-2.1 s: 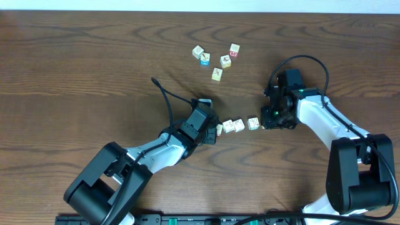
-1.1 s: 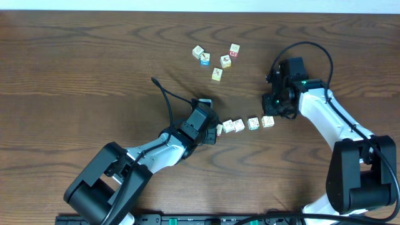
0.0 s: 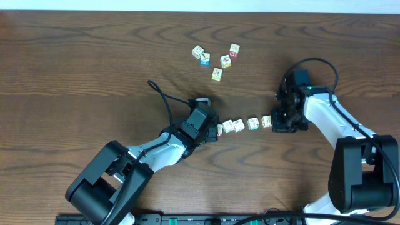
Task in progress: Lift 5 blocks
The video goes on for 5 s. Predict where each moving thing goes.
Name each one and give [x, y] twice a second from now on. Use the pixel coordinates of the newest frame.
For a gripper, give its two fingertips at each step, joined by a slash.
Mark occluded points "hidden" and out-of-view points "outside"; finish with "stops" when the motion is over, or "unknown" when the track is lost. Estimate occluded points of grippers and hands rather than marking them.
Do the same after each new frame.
robot's left gripper: [212, 127]/[213, 127] [214, 129]/[216, 129] [202, 127]/[204, 126] [203, 136]/[204, 136] [215, 150]/[216, 150] [219, 148]/[220, 148] [220, 147]/[221, 147] [220, 146]/[221, 146] [221, 141]/[222, 141] [222, 138]/[223, 138] [230, 143]/[231, 143]
robot's right gripper: [279, 128]/[279, 128] [274, 130]/[274, 130] [273, 131]/[273, 131] [273, 131]/[273, 131] [278, 132]/[278, 132] [286, 122]/[286, 122] [272, 122]/[272, 122] [267, 124]/[267, 124] stops

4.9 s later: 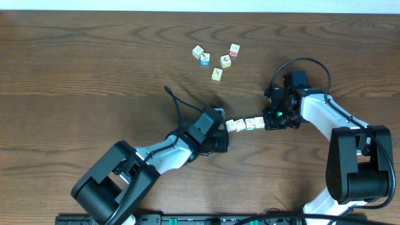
robot's left gripper: [228, 141]/[229, 141] [222, 148]/[223, 148] [202, 138]/[203, 138] [206, 129]/[207, 129] [206, 129]/[207, 129] [206, 129]/[207, 129] [207, 129]/[208, 129] [207, 129]/[208, 129] [202, 128]/[203, 128] [195, 116]/[196, 116] [190, 110]/[191, 110]
robot's right gripper: [265, 124]/[265, 124] [265, 124]/[265, 124] [266, 124]/[266, 124] [265, 124]/[265, 124] [262, 124]/[262, 124] [262, 125]/[262, 125] [261, 127]/[261, 127] [262, 127]/[262, 127] [266, 116]/[266, 116] [260, 109]/[261, 109] [238, 106]/[238, 106]

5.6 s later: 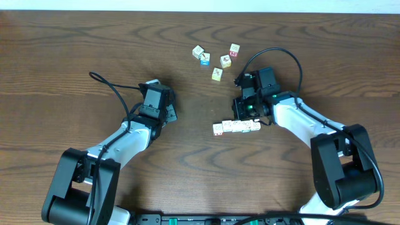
robot's right gripper: [233, 108]/[233, 108] [230, 109]/[230, 109] [228, 114]/[228, 114] [229, 118]/[229, 118] [228, 114]/[228, 114] [228, 116]/[228, 116] [231, 106]/[231, 106] [230, 107]/[230, 107] [230, 114]/[230, 114] [228, 114]/[228, 114] [227, 118]/[227, 118]

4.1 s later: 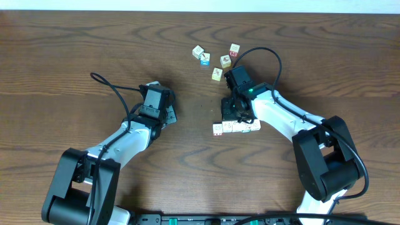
robot's right gripper: [230, 113]/[230, 113] [227, 116]/[227, 116] [227, 118]/[227, 118] [227, 117]/[227, 117] [232, 114]/[232, 114] [234, 117]/[234, 117] [235, 118]/[235, 118] [234, 113]/[234, 113] [229, 115]/[229, 115] [226, 119]/[226, 119] [224, 121]/[224, 121]

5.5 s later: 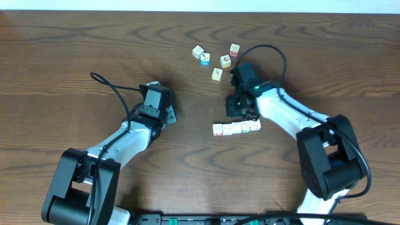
robot's left gripper: [163, 110]/[164, 110] [163, 110]/[164, 110] [163, 110]/[164, 110] [163, 110]/[164, 110] [163, 110]/[164, 110] [164, 110]/[165, 110] [179, 109]/[180, 109] [180, 115]/[181, 115] [192, 121]/[193, 120] [199, 118]/[200, 118] [201, 127]/[202, 127]
robot's right gripper: [235, 110]/[235, 110] [246, 113]/[246, 113] [250, 114]/[250, 114] [252, 116]/[252, 116] [252, 116]/[252, 116] [260, 112]/[260, 112] [275, 122]/[275, 122] [263, 123]/[263, 123] [259, 125]/[259, 125] stops

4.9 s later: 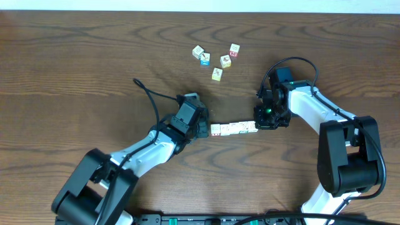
wooden block with red side: [215, 130] [215, 130] [215, 130] [213, 131] [212, 131] [211, 130] [208, 129] stops
wooden picture block: [224, 129] [224, 129] [224, 129] [223, 131] [222, 131] [220, 130] [217, 129] stops
wooden picture block: [234, 128] [234, 128] [234, 129] [232, 129] [231, 129] [229, 129] [226, 129] stops
wooden block with teal side: [243, 128] [243, 128] [243, 128] [241, 128] [240, 129] [238, 129] [235, 129] stops
wooden picture block: [252, 127] [252, 127] [252, 127] [249, 127] [249, 127] [247, 128] [244, 129] stops
robot's left gripper: [202, 123]/[203, 123] [209, 128]/[210, 128] [210, 129]/[210, 128] [207, 130]/[208, 130] [207, 130]/[208, 130] [204, 130]/[207, 130] [201, 127]/[202, 127] stops
robot's right gripper: [258, 127]/[258, 127] [257, 128]/[257, 128] [256, 128]/[256, 128] [254, 128]/[254, 128] [254, 128]/[254, 128] [252, 128]/[252, 128] [248, 130]/[248, 130] stops

